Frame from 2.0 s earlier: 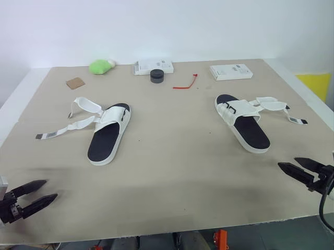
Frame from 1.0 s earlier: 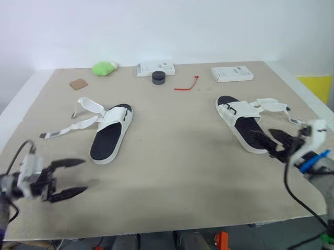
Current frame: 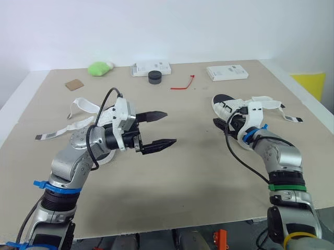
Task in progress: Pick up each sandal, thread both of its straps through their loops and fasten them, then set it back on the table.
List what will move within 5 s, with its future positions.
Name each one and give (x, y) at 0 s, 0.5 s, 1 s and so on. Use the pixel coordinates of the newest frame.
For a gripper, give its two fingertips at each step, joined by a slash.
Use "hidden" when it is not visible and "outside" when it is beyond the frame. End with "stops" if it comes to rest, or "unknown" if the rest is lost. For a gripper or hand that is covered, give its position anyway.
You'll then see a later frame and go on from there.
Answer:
white and black strapped sandal: (240, 121) (238, 120) (216, 120) (194, 139) (181, 154) (182, 157) stops
left gripper: (168, 114)/(177, 140) (161, 118)/(172, 141) (145, 124)/(157, 144) (129, 125)/(142, 143) (121, 129)/(133, 147) (124, 141)/(135, 161) (132, 146)/(141, 168) (139, 149)/(145, 165) (145, 152)/(149, 161) (152, 155)/(153, 158) (153, 155)/(155, 158)
right gripper: (213, 120)/(232, 115) (209, 116)/(225, 112) (197, 120)/(211, 116) (182, 145)/(193, 137) (173, 165)/(184, 152) (173, 170)/(186, 155) (183, 179)/(189, 154) (188, 177)/(192, 153) (192, 175)/(195, 152) (197, 172)/(198, 151) (197, 171)/(198, 150)

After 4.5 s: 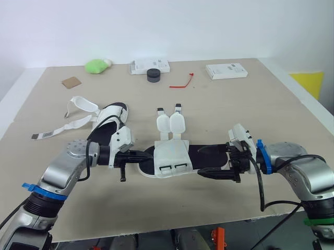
left gripper: (152, 155)/(153, 158) (153, 155)/(155, 158) (155, 155)/(156, 158) (155, 159)/(157, 162) (155, 161)/(156, 164) stops
right gripper: (197, 172)/(198, 151) (197, 171)/(198, 150) (197, 171)/(198, 149) (196, 171)/(198, 149) (197, 155)/(201, 136) (192, 137)/(194, 124) (184, 124)/(179, 119) (182, 121)/(174, 116) (181, 121)/(172, 114) (179, 121)/(169, 113) (173, 123)/(167, 119)

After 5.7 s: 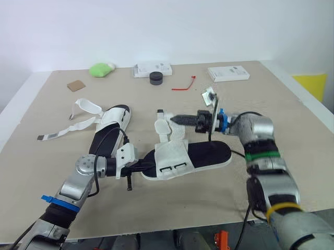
white and black strapped sandal: (184, 158) (185, 160) (186, 161) (187, 161) (187, 161) (187, 161) (189, 162) (189, 163) stops
right gripper: (172, 120)/(170, 119) (168, 148)/(168, 145) (176, 162)/(175, 151) (174, 159)/(171, 149) (161, 148)/(160, 147) (156, 153)/(155, 152) (158, 153)/(157, 152) (167, 158)/(167, 158) (173, 172)/(177, 175) (184, 172)/(190, 183) (198, 165)/(207, 186)

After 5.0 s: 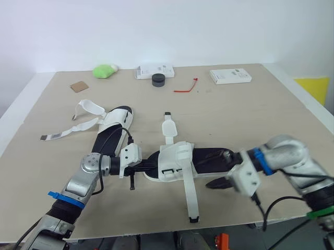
right gripper: (197, 164)/(206, 185) (219, 181)/(227, 198) (209, 191)/(213, 203) (197, 201)/(197, 207) (186, 191)/(184, 192) (179, 141)/(178, 140) (182, 146)/(180, 145) (181, 149)/(179, 148) (179, 147)/(178, 146) (181, 152)/(180, 151) (181, 159)/(179, 158)

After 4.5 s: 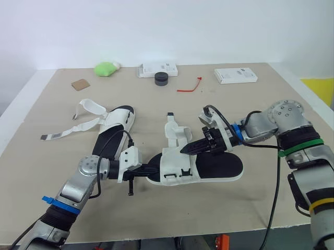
right gripper: (182, 153)/(180, 152) (181, 160)/(179, 159) (181, 167)/(179, 166) (186, 174)/(184, 176) (198, 182)/(197, 190) (201, 188)/(201, 197) (191, 190)/(189, 191) (184, 188)/(183, 186) (181, 184)/(180, 182) (177, 167)/(176, 165) (175, 143)/(174, 141)

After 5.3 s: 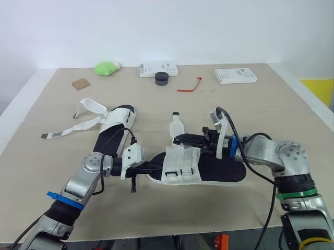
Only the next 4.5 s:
right gripper: (177, 140)/(175, 137) (180, 135)/(180, 132) (189, 130)/(187, 121) (195, 125)/(190, 114) (186, 125)/(180, 117) (177, 125)/(169, 121) (169, 117)/(164, 115) (168, 118)/(166, 117) (164, 160)/(166, 157) (176, 172)/(174, 157)

